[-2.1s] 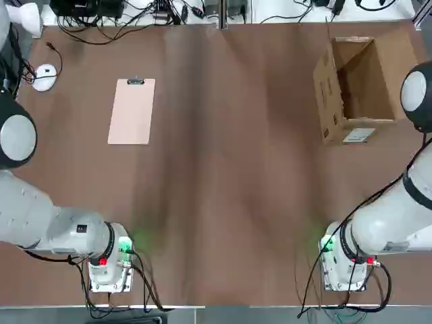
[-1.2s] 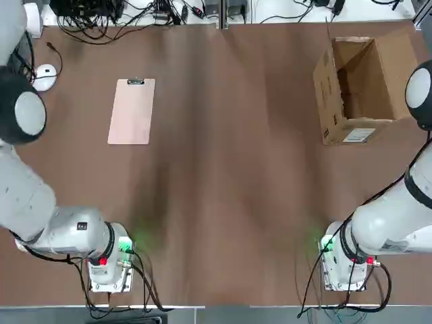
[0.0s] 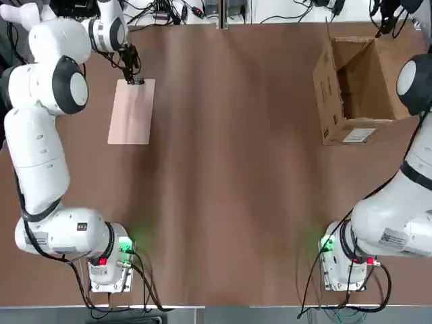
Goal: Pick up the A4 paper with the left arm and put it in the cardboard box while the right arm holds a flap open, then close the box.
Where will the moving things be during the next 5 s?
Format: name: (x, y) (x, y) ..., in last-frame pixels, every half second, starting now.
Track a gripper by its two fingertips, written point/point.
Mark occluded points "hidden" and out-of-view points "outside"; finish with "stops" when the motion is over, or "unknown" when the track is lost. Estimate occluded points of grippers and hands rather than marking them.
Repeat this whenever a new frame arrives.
pale pink paper on clipboard: (132, 111) (132, 111) (132, 111) (131, 110) (129, 106) (119, 94) (103, 72) (95, 62) (94, 55) (104, 54) (119, 56)
brown cardboard box: (362, 91) (362, 91) (362, 91) (361, 90) (356, 88) (331, 79) (294, 73) (267, 71) (245, 74) (238, 81) (235, 85)
left gripper: (131, 84)/(138, 69) (133, 89)/(140, 77) (133, 90)/(140, 80) (134, 85)/(139, 79) (133, 79)/(136, 76) (126, 65)/(129, 63) (115, 39)/(118, 37) (117, 32)/(120, 31) (124, 30)/(127, 28) (134, 29)/(138, 27) (144, 25)/(147, 23)
right gripper: (377, 37)/(387, 31) (373, 44)/(382, 39) (371, 47)/(379, 43) (369, 45)/(374, 43) (363, 42)/(367, 41) (340, 30)/(344, 29) (304, 26)/(308, 26) (282, 25)/(286, 25) (264, 32)/(268, 31) (256, 40)/(260, 39) (253, 46)/(257, 46)

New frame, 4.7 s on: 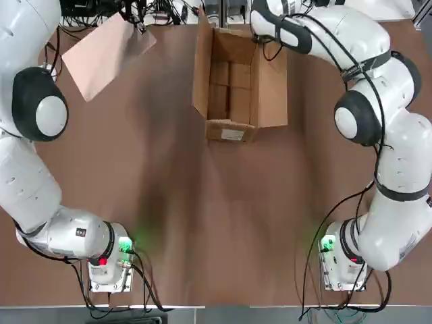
pale pink paper on clipboard: (108, 55) (127, 57) (146, 60) (165, 56) (185, 48) (205, 40) (218, 48) (223, 62) (224, 72) (226, 84) (230, 92)
brown cardboard box: (237, 82) (234, 87) (231, 92) (229, 95) (229, 95) (229, 95) (229, 95) (229, 95) (228, 95) (228, 95) (230, 99)
left gripper: (138, 28)/(141, 26) (148, 24)/(152, 22) (159, 20)/(162, 18) outside outside outside (206, 5)/(210, 2) (216, 24)/(220, 22) (220, 37)/(224, 34) (223, 49)/(227, 46) (227, 60)/(232, 57)
right gripper: (254, 42)/(258, 41) (252, 49)/(257, 48) (250, 56)/(256, 56) (263, 51)/(272, 50) (287, 36)/(299, 37) (311, 21)/(327, 23) (333, 16)/(354, 10) (361, 7)/(388, 9) (360, 14)/(386, 16) (356, 18)/(382, 22) (347, 18)/(373, 19)

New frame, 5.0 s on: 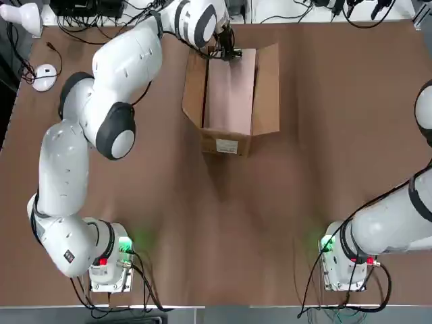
pale pink paper on clipboard: (230, 92) (231, 101) (230, 107) (228, 114) (228, 115) (228, 115) (230, 117) (232, 117) (232, 117) (232, 117) hidden
left gripper: (227, 60)/(232, 57) (228, 69)/(232, 65) (210, 55)/(214, 52) (193, 41)/(195, 38) (180, 55)/(183, 53) (202, 70)/(205, 68) (214, 74)/(217, 72) (222, 78)/(224, 76) (219, 74)/(221, 72) (203, 57)/(210, 46) (167, 40)/(181, 28)
right gripper: (347, 18)/(373, 19) (346, 20)/(371, 20) (345, 27)/(370, 27) (343, 35)/(368, 35) (338, 46)/(363, 45) (323, 67)/(338, 70) (301, 89)/(307, 89) (285, 99)/(287, 98) (274, 93)/(276, 92) (255, 92)/(257, 91) (246, 104)/(248, 103)

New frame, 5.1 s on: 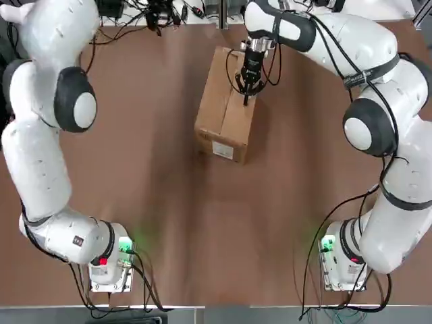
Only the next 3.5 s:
right gripper: (244, 106)/(246, 105) (244, 107)/(246, 106) (244, 105)/(246, 104) (242, 98)/(244, 97) (294, 53)/(297, 52) (323, 28)/(331, 28) (337, 17)/(354, 17) (351, 5)/(376, 7)

